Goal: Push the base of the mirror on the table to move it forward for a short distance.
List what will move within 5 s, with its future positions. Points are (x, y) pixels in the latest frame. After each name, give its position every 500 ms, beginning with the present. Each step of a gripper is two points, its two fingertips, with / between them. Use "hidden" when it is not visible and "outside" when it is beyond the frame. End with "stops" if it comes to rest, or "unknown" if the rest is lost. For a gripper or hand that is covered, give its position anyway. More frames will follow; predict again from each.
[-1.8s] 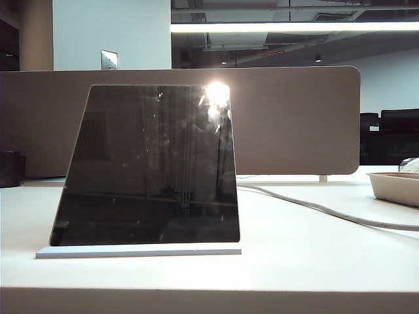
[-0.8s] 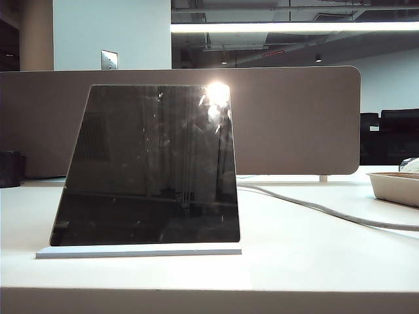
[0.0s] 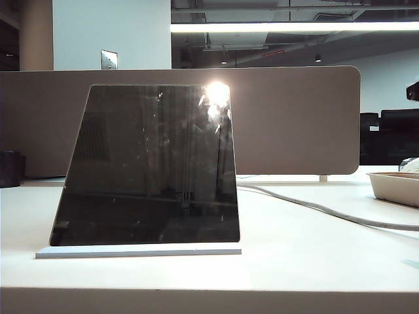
square tabletop mirror with white base: (148, 173) (148, 173) (148, 173) (148, 173) (148, 173) (148, 173) (148, 173) (147, 172) (152, 170) (158, 167) (159, 164)
robot's left gripper: outside outside outside (9, 96)/(9, 96) (115, 171)/(115, 171) (161, 223)/(161, 223) (145, 252)/(145, 252) (144, 253)/(144, 253) (147, 250)/(147, 250) (166, 237)/(166, 237) (163, 226)/(163, 226)

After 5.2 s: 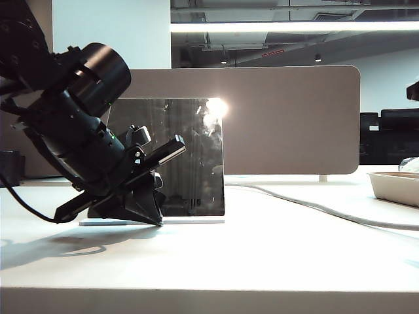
robot's left gripper: (162, 224)/(162, 224) (175, 217)/(175, 217) (164, 214)/(164, 214) (148, 211)/(148, 211) (151, 209)/(151, 209) (150, 207)/(150, 207) (149, 209)/(149, 209) (131, 189)/(131, 189) (92, 99)/(92, 99) outside outside

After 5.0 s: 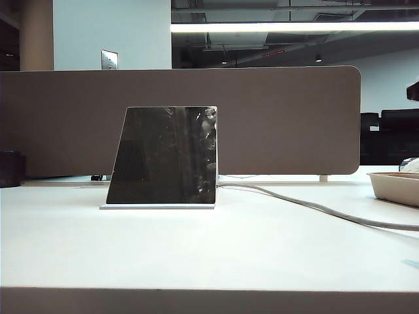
robot's right gripper: (408, 93)/(408, 93) (408, 93)/(408, 93) (408, 93)/(408, 93) (408, 93)/(408, 93) (408, 93)/(408, 93) (408, 93)/(408, 93) (408, 93)/(408, 93) (408, 93)/(408, 93) outside outside outside

